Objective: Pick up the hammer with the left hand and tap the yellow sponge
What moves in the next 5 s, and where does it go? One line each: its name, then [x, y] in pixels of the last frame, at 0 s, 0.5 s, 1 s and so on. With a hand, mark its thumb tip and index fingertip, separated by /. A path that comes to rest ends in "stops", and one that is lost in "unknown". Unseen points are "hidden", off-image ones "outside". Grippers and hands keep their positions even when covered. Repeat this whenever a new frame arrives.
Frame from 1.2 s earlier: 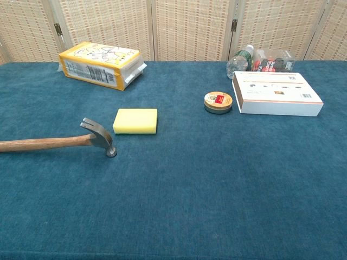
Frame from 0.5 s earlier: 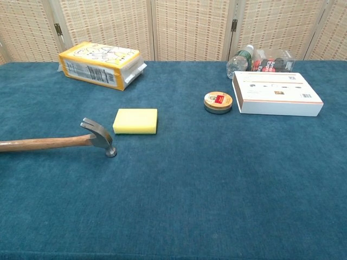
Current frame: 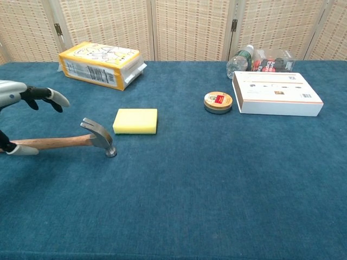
wooden-handled claw hammer: [64, 141] [64, 141] [64, 141] [64, 141] [64, 141] [64, 142] [62, 143] [60, 142] [60, 136] [69, 120] [87, 95]
robot hand: [38, 152]/[69, 106] [67, 155]/[91, 124] [73, 153]/[93, 133] [70, 154]/[86, 138] [66, 153]/[80, 139] [65, 148]/[78, 140] [64, 147]/[75, 141] [62, 145]/[72, 139] [61, 141]/[72, 134] [67, 124]/[78, 115] [85, 100]/[94, 93]

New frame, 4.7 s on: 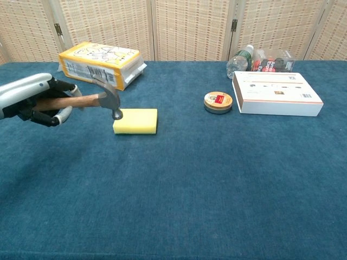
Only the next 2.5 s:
wooden-handled claw hammer: [74, 102] [96, 91] [99, 99] [94, 103] [81, 88] [46, 119]
robot hand: [71, 107]/[81, 98] [94, 96]/[103, 89] [97, 103]/[106, 96] [92, 107]/[101, 100] [79, 94]/[88, 86] [44, 124]/[56, 116]

